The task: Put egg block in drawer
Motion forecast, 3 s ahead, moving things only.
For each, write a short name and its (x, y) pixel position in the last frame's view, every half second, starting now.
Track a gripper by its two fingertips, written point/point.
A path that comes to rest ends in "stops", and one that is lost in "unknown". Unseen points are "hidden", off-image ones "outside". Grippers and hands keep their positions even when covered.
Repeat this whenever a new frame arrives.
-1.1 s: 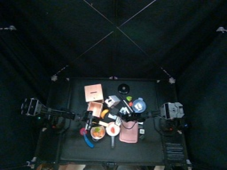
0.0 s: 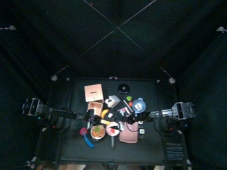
wooden egg block: (105, 122) (98, 115) (94, 111) stops
left gripper: (101, 122)/(102, 120) (94, 115)/(95, 113) (90, 111)/(91, 109) stops
right gripper: (112, 114)/(109, 127) (115, 113)/(112, 125) (117, 112)/(114, 125) stops

